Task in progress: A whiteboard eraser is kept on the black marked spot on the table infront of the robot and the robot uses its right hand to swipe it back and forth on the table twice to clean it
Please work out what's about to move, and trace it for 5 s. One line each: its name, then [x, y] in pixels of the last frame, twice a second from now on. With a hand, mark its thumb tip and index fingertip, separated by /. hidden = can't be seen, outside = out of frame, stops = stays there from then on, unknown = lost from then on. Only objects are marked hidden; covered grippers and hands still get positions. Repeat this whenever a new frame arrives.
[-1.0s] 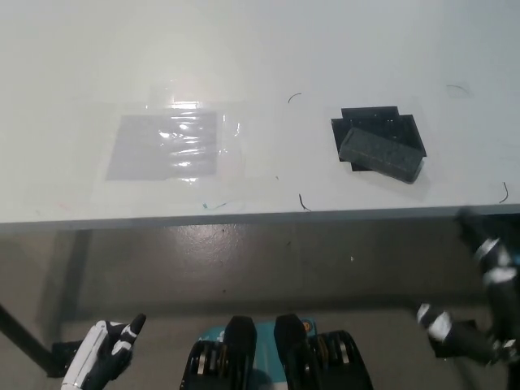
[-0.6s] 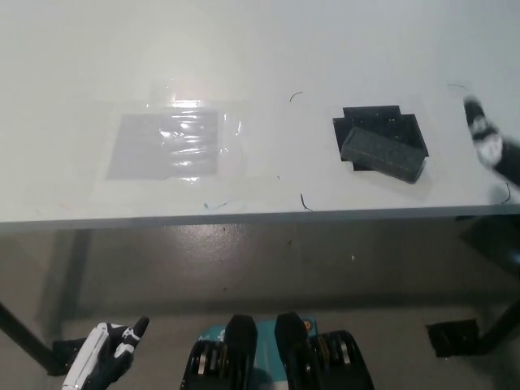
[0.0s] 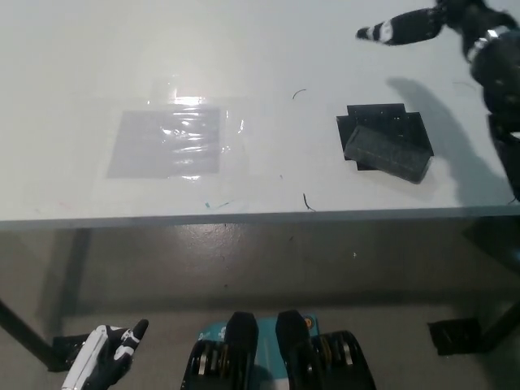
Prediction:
dark whiteboard eraser: [383, 154] [383, 154] [383, 154] [383, 154] [383, 154] [382, 141] [389, 119] [388, 108] [379, 126] [305, 140] [179, 170]
left robot hand: [145, 321]/[128, 331] [140, 323]/[123, 332] [141, 327]/[123, 333] [142, 327]/[123, 333] [139, 338]/[119, 344] [140, 339]/[121, 344] [141, 336]/[122, 341] [142, 327]/[124, 333] stops
right robot hand: [357, 34]/[398, 0] [375, 122]/[364, 57] [386, 136]/[375, 82] [387, 165]/[378, 104] [390, 183]/[388, 124] [387, 156]/[392, 106] [383, 139]/[401, 101] [383, 135]/[399, 86] [375, 152]/[388, 102] [301, 166]/[311, 116] [184, 197]/[186, 146]

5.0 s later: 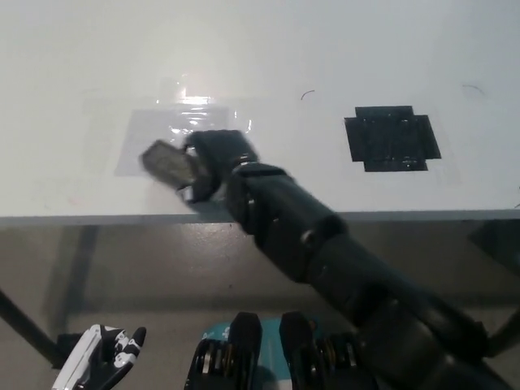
dark whiteboard eraser: [179, 170] [303, 143] [402, 128] hidden [517, 133] [366, 115] [351, 115] [365, 121] [357, 124] stops
left robot hand: [143, 328]/[125, 332] [144, 324]/[125, 328] [144, 327]/[126, 331] [145, 326]/[127, 330] [146, 324]/[128, 329] [145, 325]/[127, 329] [145, 325]/[127, 329] [143, 324]/[125, 329] [144, 323]/[125, 328] [143, 329]/[124, 333] [143, 337]/[124, 343]
right robot hand: [184, 197]/[186, 146] [300, 167]/[306, 118] [401, 153]/[411, 99] outside outside [375, 144]/[386, 104] [363, 148]/[372, 96] [376, 141]/[381, 87] [362, 111]/[369, 42] [354, 121]/[379, 50] [338, 354]/[333, 250]

